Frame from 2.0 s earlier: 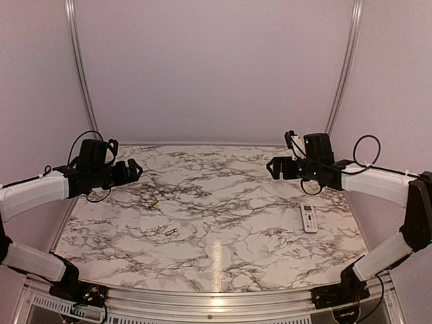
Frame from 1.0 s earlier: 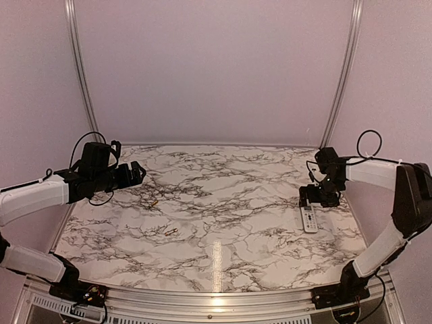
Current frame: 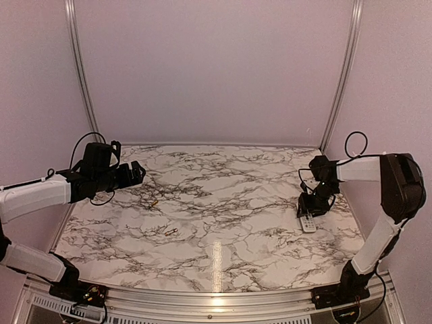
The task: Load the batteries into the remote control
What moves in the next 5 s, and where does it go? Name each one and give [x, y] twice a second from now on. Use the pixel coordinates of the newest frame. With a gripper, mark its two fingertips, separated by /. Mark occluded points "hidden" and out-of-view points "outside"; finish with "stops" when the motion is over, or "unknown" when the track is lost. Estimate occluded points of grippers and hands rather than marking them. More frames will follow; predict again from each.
white remote control: [306, 217] [264, 169] [221, 143] [208, 145] [206, 147] [205, 150] [203, 156] [216, 168] [222, 171] [228, 184] [225, 202]
grey battery cover: hidden hidden hidden hidden hidden [202, 163] [200, 167] [212, 176] [217, 179] [223, 192] [221, 211]
robot's left gripper: [123, 178]/[145, 171] [143, 170]/[158, 164] [174, 154]/[178, 157] [202, 157]/[204, 166] [214, 155]/[216, 161] [209, 158]/[214, 164] [199, 162]/[210, 169] [210, 175]/[221, 183] [211, 175]/[222, 185] [187, 166]/[206, 183] [192, 202]/[199, 225]
robot's right gripper: [298, 216]/[309, 216] [257, 165]/[265, 167] [219, 139]/[220, 138] [207, 142]/[203, 139] [206, 143]/[201, 140] [211, 142]/[209, 138] [215, 153]/[224, 152] [214, 159]/[223, 159] [218, 160]/[221, 161] [228, 174]/[230, 175] [224, 192]/[226, 193]

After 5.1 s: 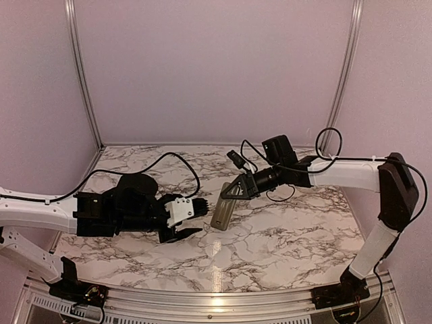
white remote control: [225, 207] [219, 221] [217, 221] [216, 221] [216, 221] [216, 220] [219, 216] [224, 211] [227, 199] stops
grey battery cover: [221, 215] [216, 229] hidden hidden hidden hidden hidden [219, 218] [220, 206] [221, 204] [221, 202]
robot's left gripper: [197, 209]/[201, 230] [207, 221]/[208, 238] [211, 221]/[211, 239] [212, 222]/[212, 240] [213, 221]/[213, 237] [212, 218]/[212, 234] [212, 215]/[213, 230] [210, 212]/[214, 231] [205, 183]/[220, 196] [214, 197]/[225, 204] [215, 200]/[223, 206]
robot's right gripper: [222, 196]/[223, 197] [215, 210]/[217, 211] [214, 211]/[215, 213] [213, 210]/[214, 212] [213, 210]/[214, 211] [213, 209]/[215, 210] [219, 203]/[221, 204] [225, 199]/[227, 201] [226, 189]/[229, 190] [226, 185]/[229, 187] [226, 185]/[229, 187]

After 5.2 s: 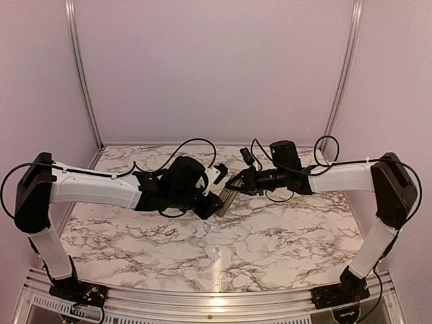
white remote control: [227, 196] [230, 194] [242, 190] [251, 191] [251, 191] [250, 192] [247, 198] [245, 200] [244, 201] [244, 201] [239, 209]
grey battery cover: [221, 202] [221, 197] hidden hidden hidden [201, 215] stops
small battery: [171, 232] [171, 232] [171, 232] [171, 232] [171, 232] [171, 232] [171, 232] [171, 232] hidden [176, 231] [182, 224]
robot's left gripper: [216, 200]/[222, 205] [216, 197]/[221, 201] [205, 197]/[210, 200] [199, 213]/[204, 216] [193, 213]/[205, 221] [178, 186]/[195, 193] [159, 219]/[168, 225] [162, 222]/[169, 228] [169, 228]/[174, 233] [175, 231]/[177, 232] [184, 218]/[186, 218]
robot's right gripper: [227, 185]/[229, 187] [229, 182]/[231, 184] [248, 179]/[251, 181] [251, 182]/[253, 182] [252, 180]/[254, 181] [251, 181]/[253, 182] [248, 187]/[250, 189] [245, 190]/[247, 191] [245, 190]/[246, 192] [245, 190]/[246, 192] [243, 194]/[245, 196]

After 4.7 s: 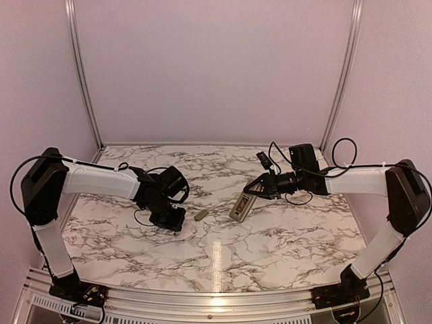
white remote control: [244, 201] [235, 217] [228, 227] [222, 231] [218, 233] [216, 232] stops
small battery: [176, 231] [188, 218] [202, 230] [211, 237] stops
robot's left gripper: [178, 229]/[180, 229] [190, 215]/[192, 215] [205, 228]/[207, 229] [212, 235]/[214, 235] [210, 235]/[212, 236] [209, 234]/[211, 235] [207, 233]/[209, 234] [207, 234]/[209, 235] [209, 232]/[211, 233] [207, 231]/[211, 233] [204, 226]/[215, 231]
robot's right gripper: [245, 190]/[246, 192] [235, 205]/[237, 207] [226, 214]/[228, 217] [221, 219]/[223, 222] [218, 220]/[219, 223] [217, 219]/[218, 222] stops

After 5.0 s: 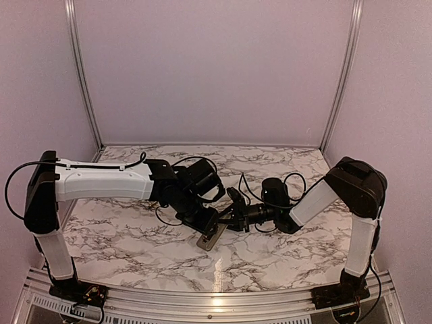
white remote control: [213, 234] [216, 237] [219, 241] [216, 246] [216, 246] [216, 246] [216, 246] [216, 247] stops
small battery: [209, 237] [212, 239] [215, 245] [212, 249] [212, 250] hidden hidden hidden [211, 254] stops
robot's left gripper: [204, 226]/[215, 231] [190, 195]/[203, 209] [200, 226]/[201, 239] [205, 248]/[203, 259] [209, 250]/[208, 260] [210, 247]/[208, 255] [210, 250]/[209, 258] [209, 252]/[208, 257] [209, 245]/[207, 258] [211, 250]/[209, 260] [212, 255]/[210, 263]
robot's right gripper: [214, 220]/[215, 223] [216, 225]/[217, 228] [216, 228]/[217, 231] [213, 232]/[214, 235] [213, 233]/[214, 236] [213, 233]/[214, 235] [213, 232]/[214, 235] [212, 233]/[213, 235] [212, 235]/[213, 238] stops

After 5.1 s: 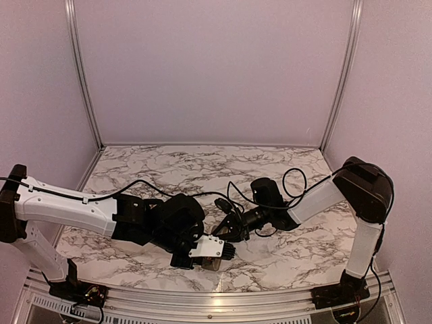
robot's left gripper: [211, 255]/[210, 263] [210, 256]/[209, 261] [209, 254]/[209, 258] [209, 254]/[209, 258] [206, 240]/[206, 249] [205, 246]/[205, 255] [209, 254]/[207, 263] [211, 254]/[210, 261] [213, 253]/[212, 259] [213, 252]/[213, 255] [213, 247]/[212, 253]

